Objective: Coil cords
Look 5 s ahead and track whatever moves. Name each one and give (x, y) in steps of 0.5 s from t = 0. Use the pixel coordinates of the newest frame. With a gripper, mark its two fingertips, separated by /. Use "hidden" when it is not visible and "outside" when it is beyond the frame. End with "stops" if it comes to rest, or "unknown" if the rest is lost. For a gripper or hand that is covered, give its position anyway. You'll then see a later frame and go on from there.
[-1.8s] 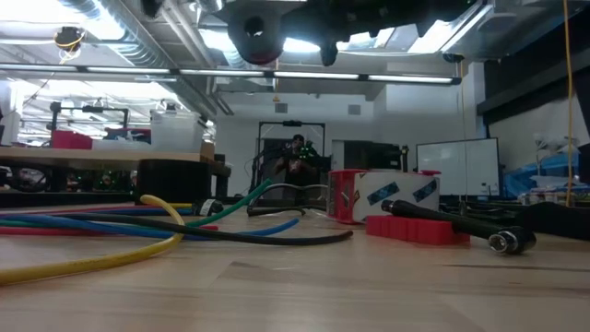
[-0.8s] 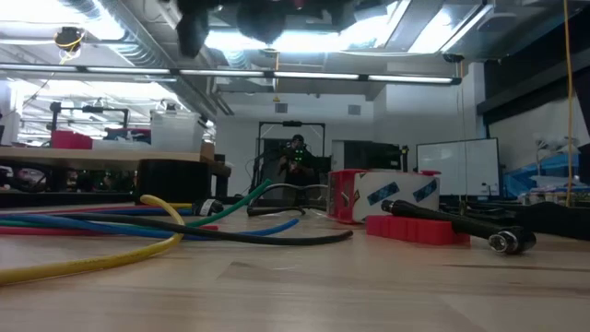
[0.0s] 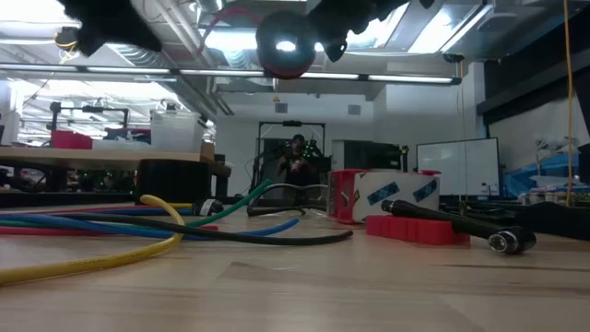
black spool: (286, 45) (298, 65) (310, 85) (323, 104) (260, 21) (275, 51) (310, 96) (330, 114) (329, 115) (328, 115) (299, 71)
red cord: (244, 23) (248, 35) (252, 48) (256, 60) (256, 118) (267, 99) (290, 73) (311, 82) (318, 121) (325, 160) (307, 161)
black cable with white wire: (288, 201) (288, 201) (288, 201) (288, 201) (288, 201) (288, 201) (288, 201) (289, 201) (294, 202) (299, 202) (301, 202)
robot's left gripper: (161, 50)/(161, 50) (145, 117)/(145, 117) outside outside (154, 82)/(154, 82) (219, 16)/(219, 16) outside outside outside outside (197, 22)/(195, 12)
robot's right gripper: (295, 37)/(295, 37) (270, 2)/(270, 3) (292, 51)/(292, 51) (326, 90)/(326, 90) (276, 13)/(276, 13) (286, 23)/(286, 23) (317, 82)/(318, 82) (346, 107)/(346, 107) (355, 113)/(355, 112) (353, 113)/(353, 113) (293, 48)/(293, 48)

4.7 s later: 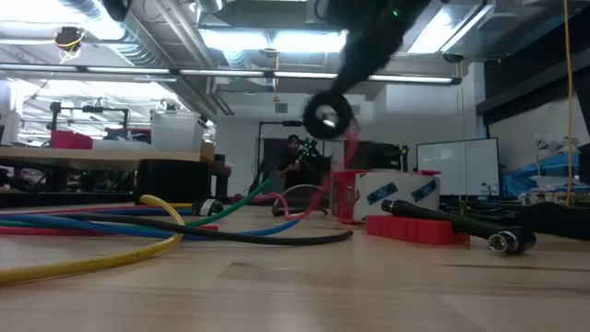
black spool: (327, 115) (280, 42) (271, 23) (267, 15) (261, 11) (254, 6) (254, 4) (254, 2) (254, 1) (254, 1) (257, 13)
red cord: (327, 175) (293, 152) (293, 148) (296, 144) (294, 139) (282, 133) (287, 129) (292, 126) (295, 126) (300, 127) (303, 134)
robot's left gripper: outside (224, 21)/(223, 13) (248, 16)/(248, 10) (250, 13)/(251, 12) (242, 0)/outside (232, 4)/(232, 4) outside outside outside outside outside
robot's right gripper: (329, 97)/(329, 97) (284, 25)/(284, 26) (282, 13)/(282, 13) (278, 4)/(278, 5) (277, 3)/(275, 15) (277, 3)/(275, 16) outside/(275, 11) outside/(276, 10) outside/(276, 4) outside (281, 11)/(281, 11)

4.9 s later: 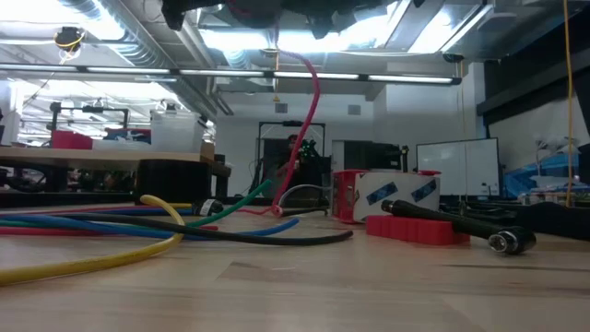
black spool: (254, 4) (266, 51) (257, 29) (256, 23) (253, 14) (252, 10) (253, 11) (267, 46) (274, 61) (268, 36) (273, 49)
red cord: (303, 131) (303, 148) (295, 139) (297, 138) (292, 133) (288, 131) (265, 132) (284, 113) (247, 115) (238, 115) (269, 120)
robot's left gripper: outside (230, 7)/outside (250, 63)/(255, 53) (268, 68)/(278, 50) (272, 66)/(282, 46) (275, 59)/(284, 40) (279, 47)/(279, 46) outside outside (224, 61)/(224, 61) outside
robot's right gripper: (279, 2)/(279, 2) (288, 49)/(288, 49) (280, 27)/(280, 27) (279, 27)/(279, 27) (275, 15)/(275, 15) (274, 13)/(274, 13) (277, 18)/(277, 18) (289, 45)/(289, 45) (295, 57)/(295, 57) (284, 24)/(284, 24) (294, 46)/(294, 46)

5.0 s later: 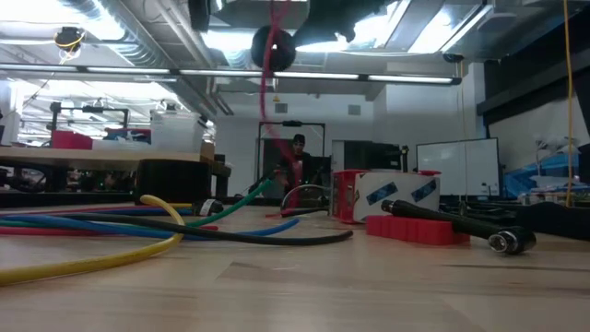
black spool: (273, 49) (289, 76) (277, 65) (279, 16) hidden hidden hidden (351, 31) (348, 28) (345, 25) (335, 29)
red cord: (269, 120) (212, 84) (157, 101) (152, 135) (175, 125) (213, 141) (251, 157) (282, 171) (284, 173) (286, 175) (281, 171)
robot's left gripper: outside outside (182, 34)/(182, 34) (195, 81)/(195, 81) (234, 47)/(235, 43) (234, 52)/(237, 42) (244, 44)/(248, 33) (277, 32)/(279, 23) (298, 40)/(301, 32) (302, 34)/(304, 24) (301, 34)/(303, 23)
robot's right gripper: (294, 46)/(294, 46) (314, 78)/(314, 78) (297, 59)/(297, 59) (301, 16)/(301, 16) outside outside (376, 37)/(376, 37) (368, 43)/(368, 43) (369, 48)/(369, 49) (359, 37)/(359, 37) (353, 38)/(353, 38)

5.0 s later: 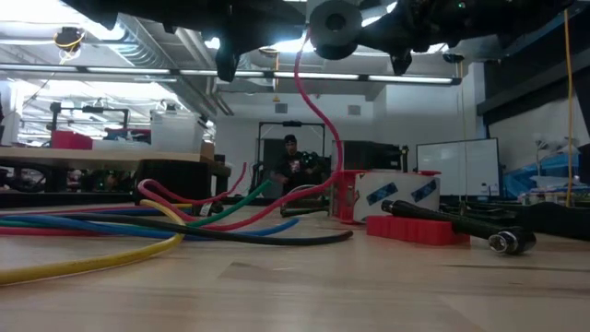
black spool: (335, 29) (329, 6) hidden hidden hidden hidden (343, 1) hidden hidden hidden hidden
red cord: (281, 171) (277, 166) (273, 150) (315, 143) (393, 141) (433, 167) (424, 157) (419, 148) (417, 148) stops
black cable with white wire: (305, 202) (305, 202) (305, 202) (308, 202) (315, 202) stops
robot's left gripper: (301, 34)/(303, 23) (301, 34)/(303, 24) (303, 26)/(305, 16) outside outside outside (302, 19)/(304, 11) (302, 46)/(305, 38) (310, 62)/(314, 54) (306, 75)/(314, 58) (310, 58)/(318, 37)
robot's right gripper: (353, 38)/(353, 38) (349, 8)/(349, 8) outside outside outside outside outside outside outside outside outside

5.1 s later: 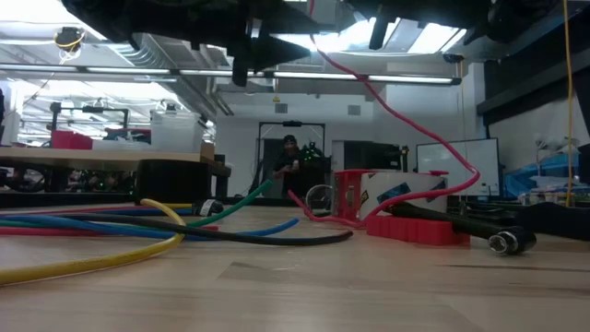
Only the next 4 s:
black spool: hidden hidden hidden (327, 0) (324, 2) (315, 21) (312, 32) (316, 69) (316, 89)
red cord: (415, 145) (415, 145) (412, 148) (406, 148) (404, 148) (409, 152) (406, 166) (404, 164) (406, 159)
robot's left gripper: (311, 51)/(319, 30) (330, 60)/(340, 42) (334, 59)/(336, 56) (307, 71)/(308, 70) (307, 73)/(307, 73) (332, 62)/(332, 61) (351, 87)/(351, 87) (351, 73)/(351, 73) (340, 64)/(340, 64)
robot's right gripper: outside outside outside outside (337, 2)/(337, 2) (335, 33)/(336, 33) (335, 29)/(335, 29) (332, 63)/(332, 63) (332, 81)/(332, 81)

